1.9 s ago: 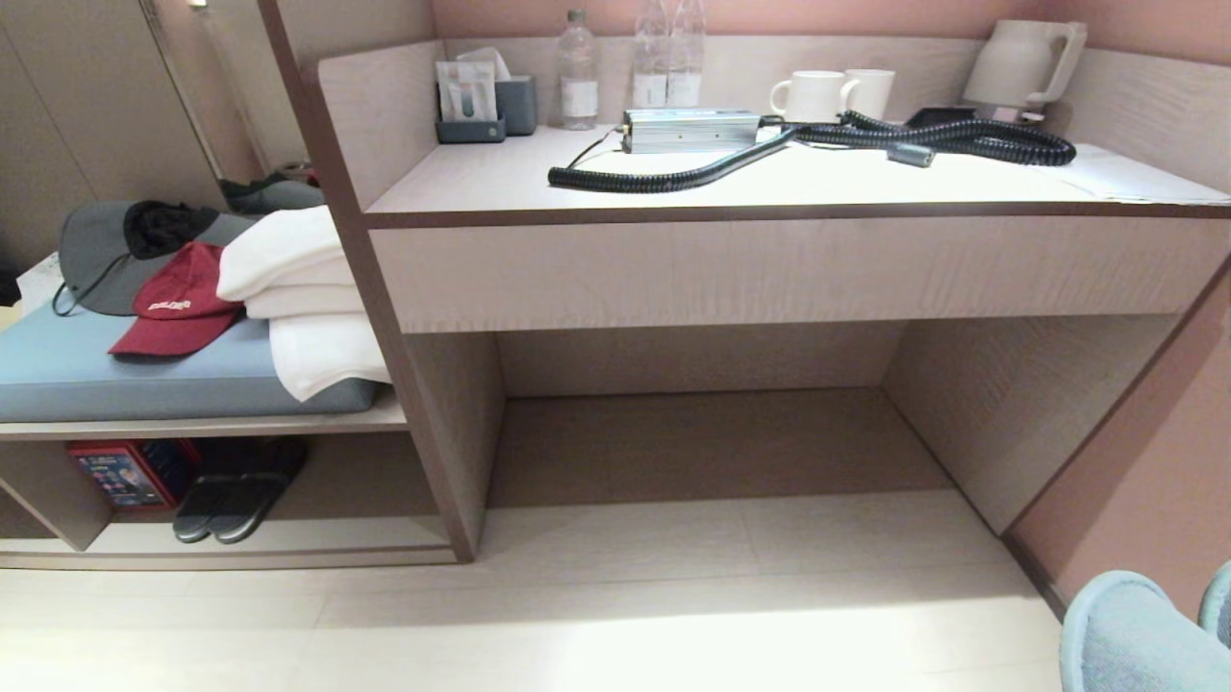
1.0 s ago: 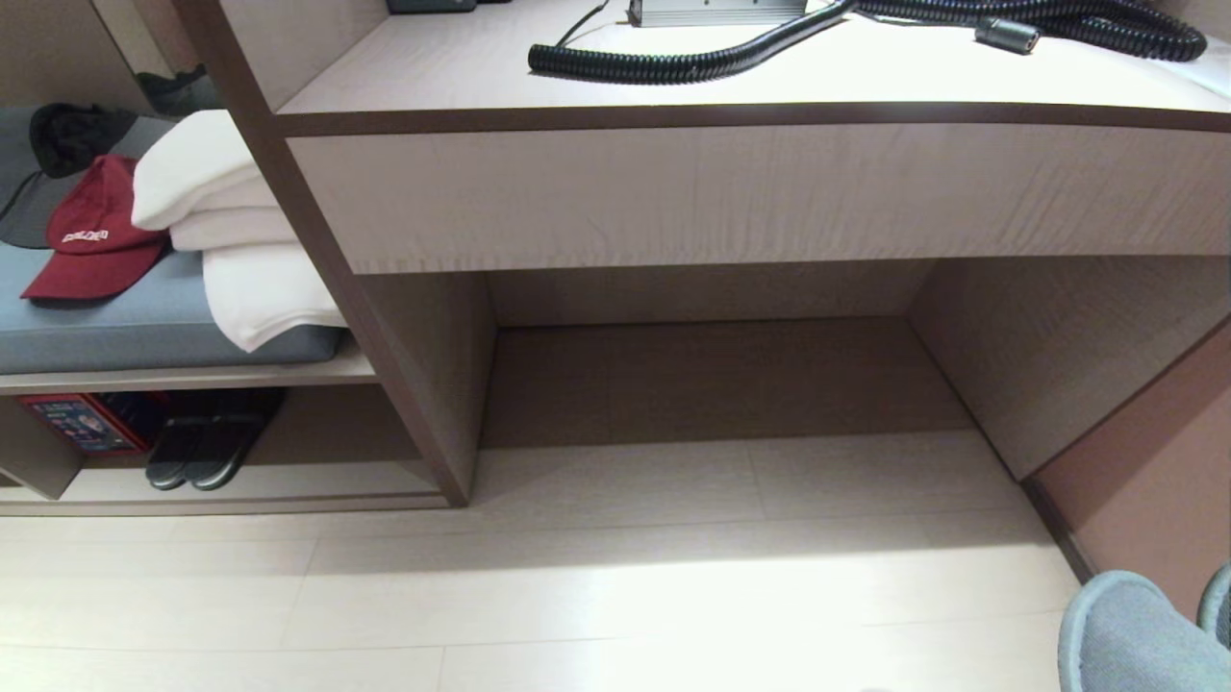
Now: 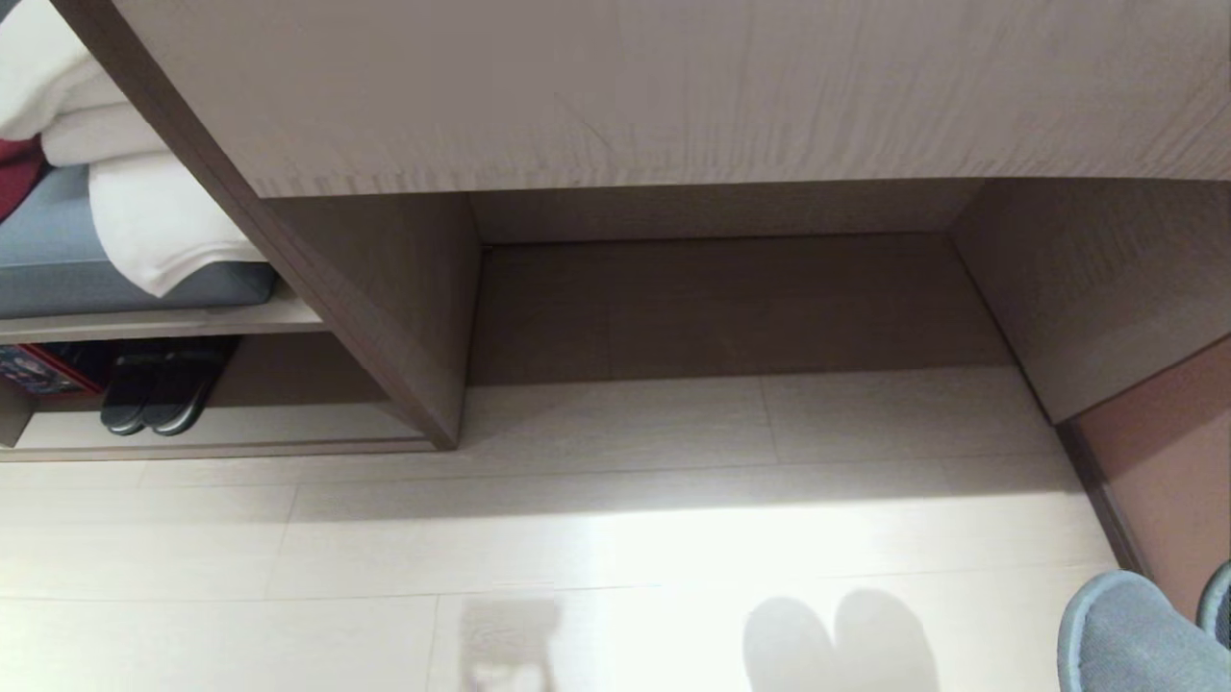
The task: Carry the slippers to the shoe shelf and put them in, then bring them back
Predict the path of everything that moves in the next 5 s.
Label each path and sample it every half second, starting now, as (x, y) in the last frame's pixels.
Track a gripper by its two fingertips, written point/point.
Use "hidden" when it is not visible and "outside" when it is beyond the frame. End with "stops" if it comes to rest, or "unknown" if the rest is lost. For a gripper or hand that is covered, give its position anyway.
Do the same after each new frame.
grey fabric slipper: (1142, 650) (1142, 650) (1142, 650) (1141, 650) (1141, 650) (1140, 650) (1139, 650) (1137, 650) (1142, 637) (1180, 537) (1147, 454)

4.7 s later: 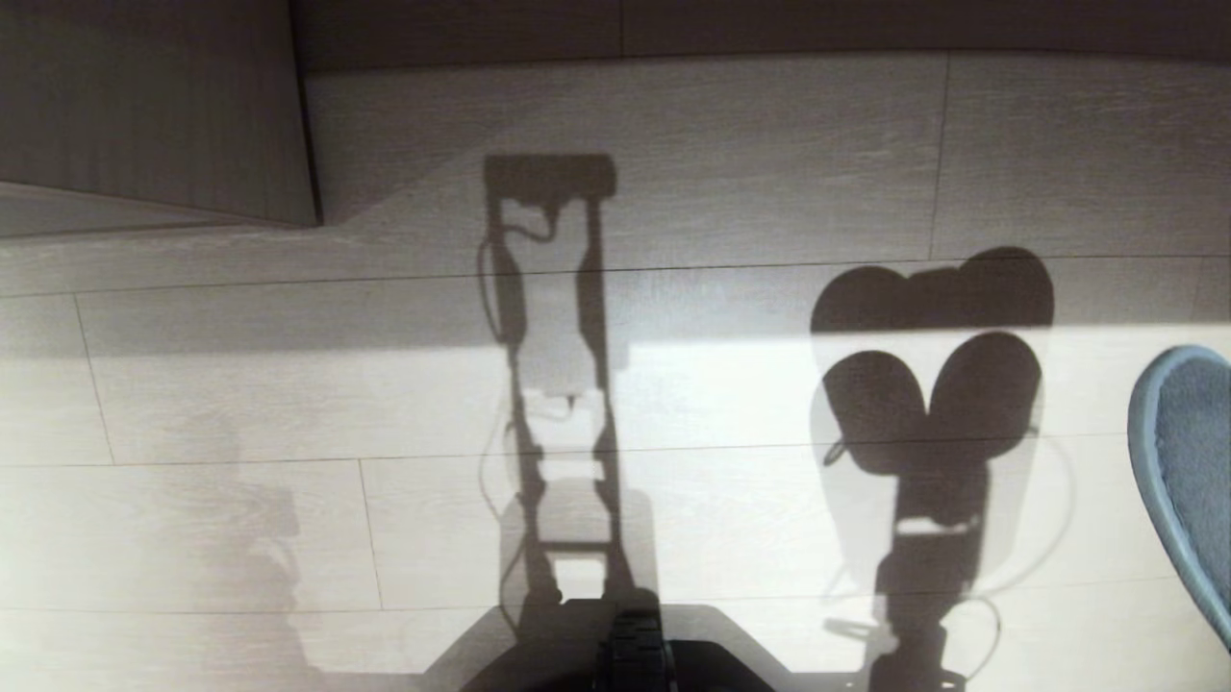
grey fabric slipper: (1198, 490) (1101, 423) (1005, 356) (914, 305) (870, 299) (856, 309) stops
robot's right gripper: outside (1156, 274)/(1162, 273) (1017, 229)/(1022, 229) (952, 260)/(956, 260) (895, 289)/(942, 289) (886, 298)/(956, 297) (894, 301)/(983, 300) (889, 334)/(982, 329) (913, 349)/(1017, 341) (943, 364)/(1035, 353) (1022, 311)/(1026, 310)

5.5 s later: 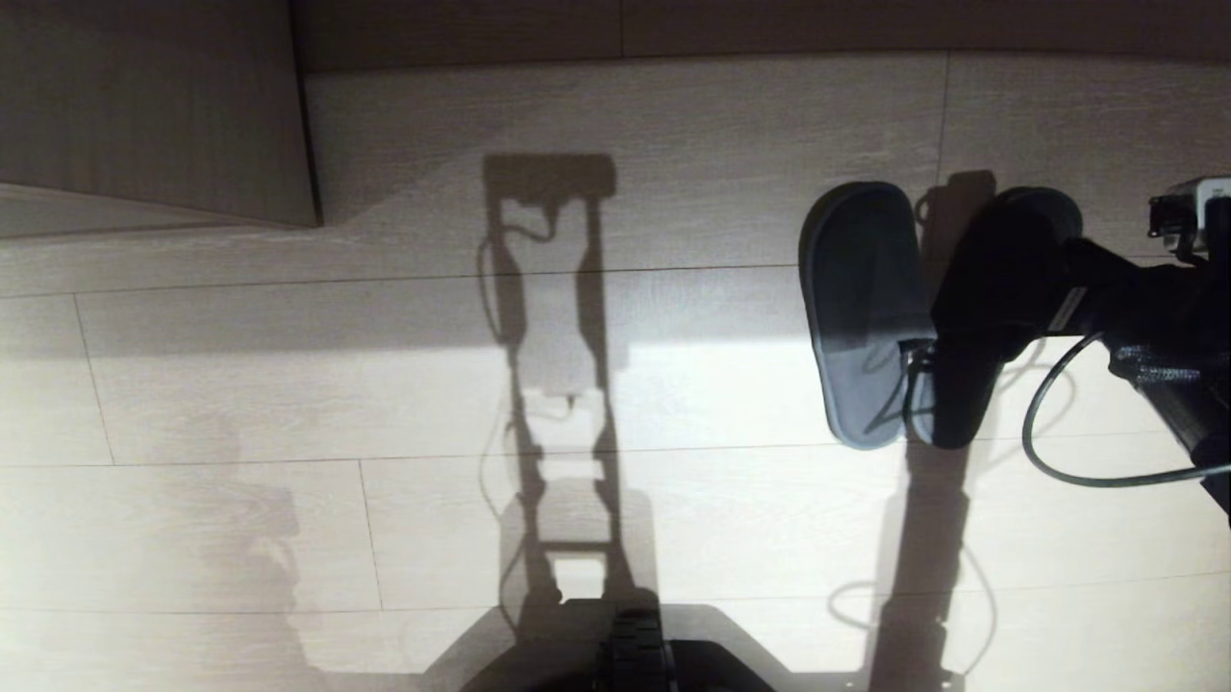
grey fabric slipper: (994, 313) (994, 313) (993, 317) (975, 327) (950, 333) stops
robot's right gripper: (1077, 241)/(1081, 241) (1113, 242)/(1117, 242) (1073, 248)/(1076, 248) (1019, 251)/(1022, 251) (1018, 222)/(1020, 221) (1051, 196)/(1054, 196) (1141, 221)/(1144, 221) outside outside outside outside

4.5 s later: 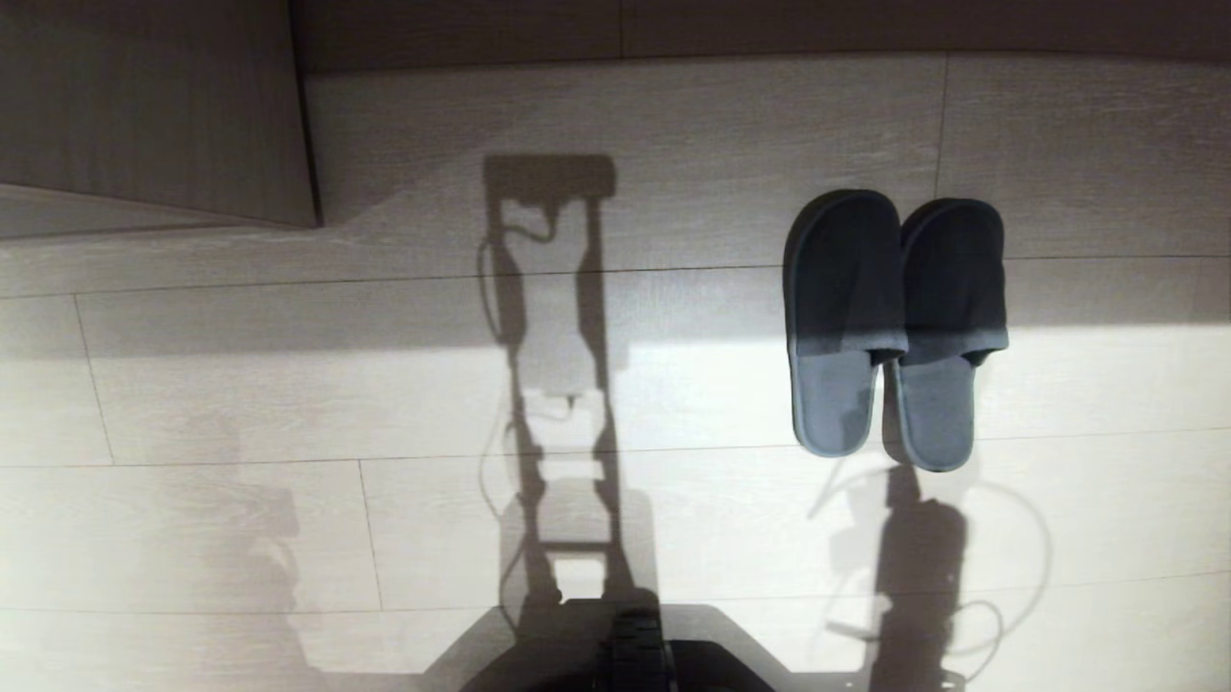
grey fabric slipper: (844, 321) (844, 321) (839, 324) (815, 348) (795, 374) (776, 400) (763, 425) (755, 451) (747, 476) (740, 501) (736, 528)
grey fabric slipper: (950, 333) (950, 333) (945, 336) (910, 357) (881, 381) (854, 406) (834, 431) (822, 456) (811, 480) (801, 505) (796, 532)

